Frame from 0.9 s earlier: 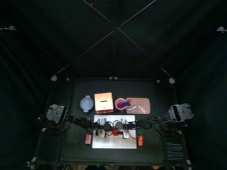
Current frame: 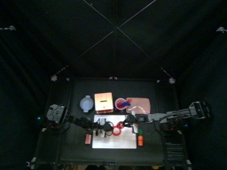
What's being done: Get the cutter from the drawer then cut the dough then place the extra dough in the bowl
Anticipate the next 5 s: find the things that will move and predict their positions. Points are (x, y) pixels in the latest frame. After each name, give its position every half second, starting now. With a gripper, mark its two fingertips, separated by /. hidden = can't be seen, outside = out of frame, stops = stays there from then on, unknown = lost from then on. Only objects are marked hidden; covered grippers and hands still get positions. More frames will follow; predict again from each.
red dough ring: (116, 131) (116, 130) (114, 128) (114, 128) (114, 128) (114, 128) (114, 128) (114, 128) (114, 129) (114, 129) (105, 121)
red round dough cutter: (120, 125) (126, 125) (127, 125) (125, 125) stops
robot's left gripper: (112, 126)/(112, 130) (112, 124)/(112, 128) (111, 121)/(111, 126) (111, 122)/(111, 127) (111, 122)/(111, 127) (110, 122)/(111, 127) (111, 121)/(111, 127) (112, 119)/(112, 126) (112, 121)/(112, 127) (111, 124)/(111, 128) (108, 108)/(108, 113)
robot's right gripper: (123, 125)/(122, 123) (130, 126)/(130, 123) (127, 127)/(126, 124) (126, 125)/(126, 122) (125, 126)/(125, 123) (124, 125)/(124, 123) (124, 128)/(124, 120) (124, 127)/(124, 119) stops

